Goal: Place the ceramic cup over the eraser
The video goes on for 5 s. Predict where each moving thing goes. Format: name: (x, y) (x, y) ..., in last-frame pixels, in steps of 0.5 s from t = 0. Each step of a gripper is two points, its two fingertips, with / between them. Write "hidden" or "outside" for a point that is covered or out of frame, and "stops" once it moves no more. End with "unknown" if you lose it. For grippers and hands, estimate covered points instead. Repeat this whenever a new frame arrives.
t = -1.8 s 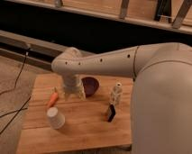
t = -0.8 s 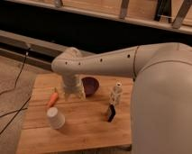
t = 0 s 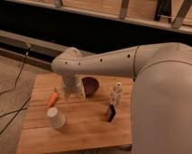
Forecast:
white ceramic cup: (56, 118) (56, 118) (56, 118) (56, 118) (56, 118) (56, 118) (56, 118) (56, 118) (57, 118) (58, 117) (59, 116)
robot's right gripper: (67, 102)/(86, 99) (67, 102)/(86, 99) (67, 102)/(86, 100) (59, 108)/(78, 103) (50, 116)/(69, 107) (47, 121)/(64, 109) (44, 123)/(60, 110) (43, 122)/(59, 109) (48, 118)/(58, 110) (54, 114)/(55, 113) (55, 111)/(56, 110)

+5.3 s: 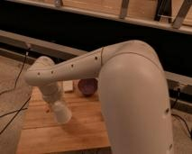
white ceramic cup: (62, 113) (71, 108) (83, 106) (95, 103) (104, 102) (110, 104) (110, 105) (108, 107) (110, 107) (110, 107) (108, 109)
robot's right gripper: (59, 108)/(61, 107) (69, 103)/(71, 103) (82, 101)/(83, 100) (94, 96)/(96, 96) (103, 96)/(105, 95) (112, 97)/(113, 97) (111, 99)/(112, 99) (110, 100)/(111, 100) (111, 100)/(112, 100) (112, 101)/(114, 101) (110, 103)/(111, 103)

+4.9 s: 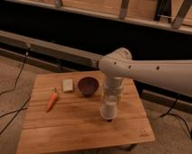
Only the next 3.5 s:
white ceramic cup: (109, 108) (105, 113) (105, 117) (104, 116) (104, 116) (104, 116) (104, 117) (103, 119)
robot's right gripper: (110, 102)/(112, 102) (107, 107)/(108, 107) (106, 111)/(108, 111) (105, 110)/(106, 110) (100, 110)/(111, 110) (95, 110)/(116, 109) stops

